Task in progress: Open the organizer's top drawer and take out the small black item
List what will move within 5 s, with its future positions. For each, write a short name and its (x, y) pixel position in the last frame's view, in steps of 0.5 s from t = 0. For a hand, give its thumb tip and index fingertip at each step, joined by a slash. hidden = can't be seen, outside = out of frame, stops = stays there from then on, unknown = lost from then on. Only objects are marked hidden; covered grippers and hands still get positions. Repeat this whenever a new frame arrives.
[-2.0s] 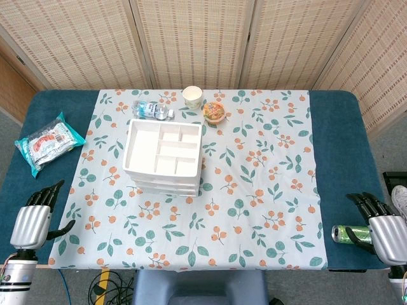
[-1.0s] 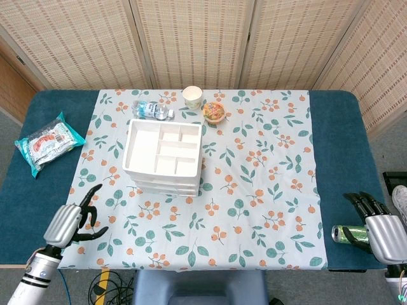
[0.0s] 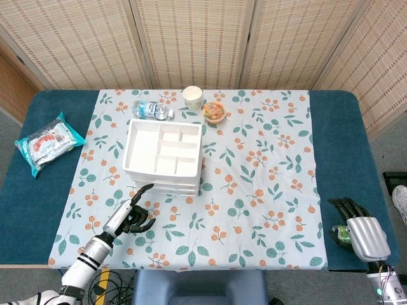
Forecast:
clear plastic top drawer: (163, 162) (163, 162) (163, 162) (163, 162) (163, 162) (163, 164) (163, 168) (163, 172) stops
left robot hand: (155, 219)/(153, 184) (165, 216)/(163, 182) (170, 213)/(168, 181) (172, 210)/(171, 181) (171, 206)/(172, 181) (170, 207)/(173, 184) (170, 212)/(173, 190) (167, 220)/(170, 193) (152, 226)/(156, 203) (141, 212)/(143, 180) (147, 212)/(153, 186)

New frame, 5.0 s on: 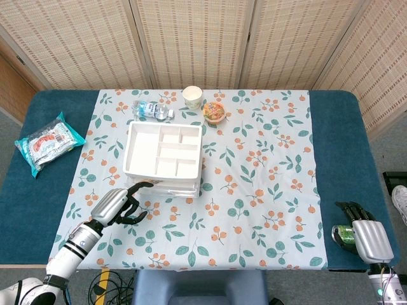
white drawer organizer: (164, 159) (164, 159) (165, 161) (166, 162) (167, 164) (169, 165) stops
clear plastic top drawer: (163, 172) (163, 179) (164, 187) (165, 192) (167, 196) (169, 199) (171, 201) stops
small black cap: hidden hidden (173, 184) (174, 188) (176, 192) (178, 194) (181, 196) (180, 197) stops
wooden stick with red band: (151, 180) (154, 186) (154, 193) (155, 198) (156, 202) (158, 204) (161, 207) (159, 208) (159, 211) (158, 209) (159, 214)
silver beaded strip: (156, 181) (161, 187) (161, 195) (162, 201) (164, 205) (166, 208) (169, 211) (168, 212) (169, 216) stops
left robot hand: (147, 212)/(153, 186) (149, 215)/(155, 196) (149, 223)/(157, 206) (149, 228)/(158, 211) (150, 233)/(159, 216) (152, 236)/(161, 219) (155, 240)/(164, 221) (153, 241)/(163, 220) (154, 245)/(164, 225) (150, 239)/(160, 217) (142, 222)/(152, 204)

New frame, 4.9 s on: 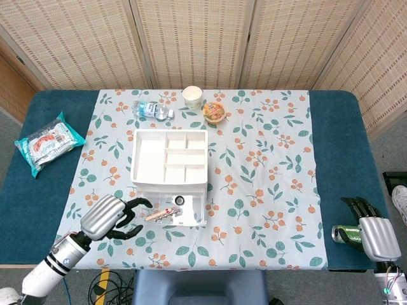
small black cap: (179, 200) (179, 200) (179, 200) (179, 200) (179, 200) (179, 200) (179, 199) (178, 199) (172, 201) (166, 202) (165, 201)
left robot hand: (142, 226)/(152, 207) (142, 207)/(153, 193) (151, 209)/(166, 195) (159, 210)/(176, 199) (162, 207)/(178, 200) (161, 208)/(177, 200) (161, 207)/(178, 200) (162, 207)/(178, 200) (159, 207)/(172, 201) (155, 205)/(167, 199) (159, 204)/(171, 196)
right robot hand: (340, 229)/(341, 198) (336, 229)/(335, 204) (335, 230)/(334, 204) (336, 230)/(336, 205) stops

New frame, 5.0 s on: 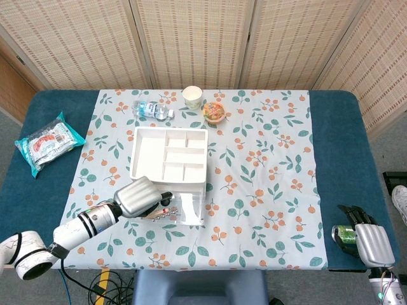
small black cap: (165, 201) (165, 201) (165, 200) (167, 199) (167, 199) (167, 199) (167, 198) (167, 198) (162, 196) (139, 190) (97, 183)
left robot hand: (159, 204)/(171, 196) (159, 210)/(177, 195) (160, 207)/(177, 195) (163, 204)/(176, 194) (164, 203)/(176, 194) (165, 202)/(175, 194) (165, 202)/(176, 193) (165, 201)/(177, 193) (160, 200)/(174, 192) (137, 196)/(147, 182) (96, 190)/(100, 173)

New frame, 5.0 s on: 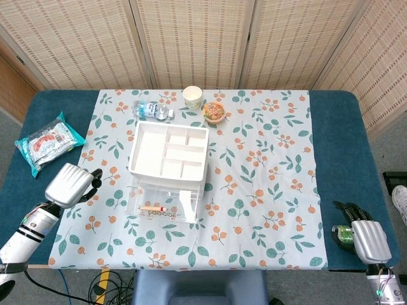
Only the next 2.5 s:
small black cap: (97, 183) (105, 208) (118, 223) (128, 229) stops
left robot hand: (96, 190)/(100, 173) (104, 214)/(110, 197) (114, 224)/(120, 205) (115, 224)/(122, 204) (88, 214)/(92, 192) (53, 208)/(49, 180)
right robot hand: (335, 229)/(333, 202) (333, 230)/(332, 201) (335, 230)/(334, 201) (337, 229)/(337, 201) (338, 229)/(339, 197) (339, 226)/(338, 194)

